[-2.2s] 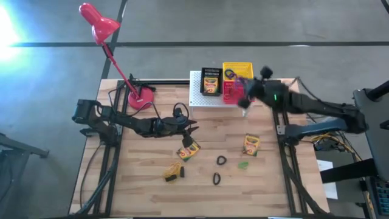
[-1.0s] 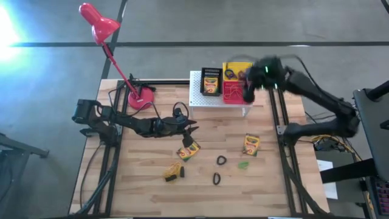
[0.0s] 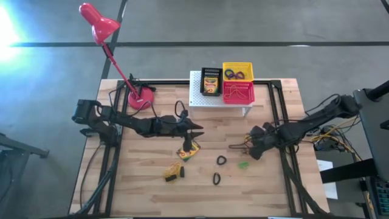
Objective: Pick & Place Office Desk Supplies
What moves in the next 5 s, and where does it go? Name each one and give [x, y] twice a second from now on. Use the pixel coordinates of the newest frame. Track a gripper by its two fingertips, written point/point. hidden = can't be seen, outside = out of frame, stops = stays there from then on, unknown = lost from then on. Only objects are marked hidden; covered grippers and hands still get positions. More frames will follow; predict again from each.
yellow crayon box: [251, 145] hidden hidden [228, 148] stops
robot's left gripper: [204, 129]/[204, 134] [206, 131]/[206, 136] [206, 130]/[206, 134] [204, 142]/[204, 146] [215, 150]/[215, 150] [223, 150]/[223, 150] [222, 148]/[222, 148] [215, 150]/[215, 150] [218, 147]/[218, 147] stops
robot's right gripper: [251, 141]/[252, 140] [243, 138]/[243, 138] [239, 146]/[239, 145] [226, 140]/[226, 140] [236, 153]/[238, 151] [232, 151]/[236, 149] [229, 153]/[233, 151] [230, 153]/[234, 151] [229, 152]/[233, 150] [227, 149]/[231, 147] [227, 146]/[230, 145]

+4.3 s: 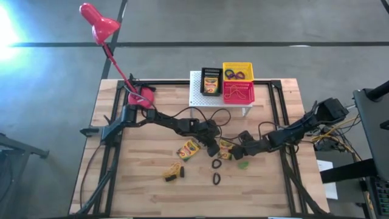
yellow crayon box: [226, 149] [226, 147] [226, 146] [226, 144] [225, 141] [224, 135] [222, 132] [219, 124] [213, 95] [211, 74] [211, 82]
robot's left gripper: [218, 147]/[218, 147] [218, 147]/[218, 147] [221, 145]/[221, 145] [221, 143]/[221, 143] [209, 141]/[209, 141] [212, 134]/[213, 136] [220, 131]/[222, 136] [216, 132]/[217, 134] [214, 87]/[215, 88] [210, 77]/[211, 78] [211, 83]/[212, 84]
robot's right gripper: [228, 150]/[231, 148] [227, 146]/[230, 145] [229, 147]/[233, 145] [232, 144]/[232, 143] [232, 140]/[232, 140] [230, 132]/[230, 132] [228, 131]/[228, 131] [228, 138]/[228, 138] [229, 137]/[229, 137] stops

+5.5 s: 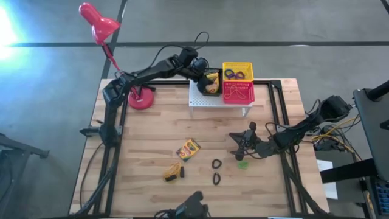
black hair tie: [216, 164] [216, 164] [216, 164] [216, 164] [217, 163] [219, 158] [224, 125] [233, 78] [240, 71] stops
robot's left gripper: [211, 80]/[213, 83] [213, 65]/[215, 70] [214, 102]/[214, 107] [216, 144]/[217, 149] [211, 140]/[213, 144] [211, 131]/[213, 135] [207, 115]/[209, 119] [202, 105]/[205, 109] [204, 114]/[206, 118] [198, 138]/[199, 143] [170, 170]/[170, 176]
robot's right gripper: [229, 134]/[230, 134] [229, 134]/[230, 134] [229, 136]/[229, 136] [225, 155]/[224, 151] [219, 170]/[216, 164] [221, 163]/[221, 163] [222, 132]/[222, 131] [235, 75]/[235, 74] [233, 69]/[235, 65] [228, 142]/[226, 136] [223, 152]/[222, 147]

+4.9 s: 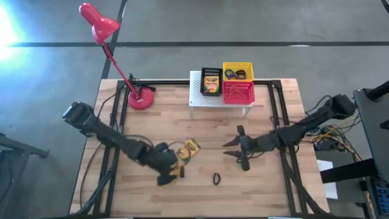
small flat dark band: [171, 178] hidden hidden hidden [207, 140] [209, 139] [213, 138] stops
yellow rubber band: [174, 176] hidden hidden hidden hidden hidden [213, 142] [215, 142] [218, 143] hidden [233, 87]
robot's left gripper: [174, 165]/[174, 170] [174, 176]/[174, 183] [170, 173]/[171, 175] [186, 150]/[186, 150] [207, 139]/[207, 139] [213, 137]/[214, 141] [202, 134]/[205, 139] [202, 135]/[205, 140] [202, 134]/[205, 139] stops
robot's right gripper: [224, 153]/[223, 147] [217, 153]/[217, 147] [211, 151]/[211, 145] [210, 145]/[210, 140] [221, 140]/[222, 135] [221, 140]/[221, 136] [216, 142]/[217, 136] [217, 145]/[218, 139] [222, 142]/[222, 142] [229, 144]/[229, 144] [237, 80]/[237, 80]

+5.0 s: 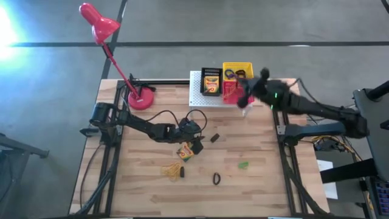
small flat dark band: [215, 138] [215, 138] [215, 138] [215, 138] [215, 138] [215, 138] [215, 138] [225, 120] [240, 94] stops
yellow rubber band: [233, 87] [236, 89] [239, 91] [241, 93] [241, 94] [241, 94] [241, 94] [241, 94] hidden [241, 94] [241, 94]
robot's right gripper: [237, 80]/[237, 80] [238, 72]/[238, 72] [242, 82]/[242, 82] [241, 91]/[242, 89] [228, 136]/[228, 132] [217, 141]/[216, 135] [214, 139]/[214, 138] [221, 132]/[221, 132] [240, 86]/[240, 86] [245, 89]/[248, 85] [241, 91]/[244, 86]

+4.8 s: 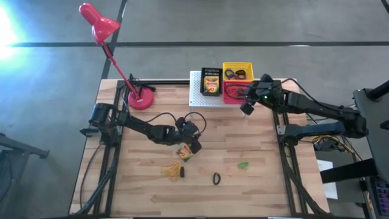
small flat dark band: [241, 92] [238, 94] [236, 96] stops
green hair tie: [243, 165] [244, 165] [244, 165] [243, 165] [239, 163] [234, 162] [229, 137] [232, 90] [234, 70] [230, 73] [230, 73]
robot's right gripper: [243, 91]/[246, 87] [241, 90]/[245, 83] [238, 146]/[237, 139] [251, 172]/[252, 165] [246, 168]/[246, 161] [246, 166]/[246, 164] [224, 146]/[224, 145] [240, 77]/[240, 76] [234, 72]/[235, 70] [234, 78]/[235, 74] [234, 139]/[233, 135]

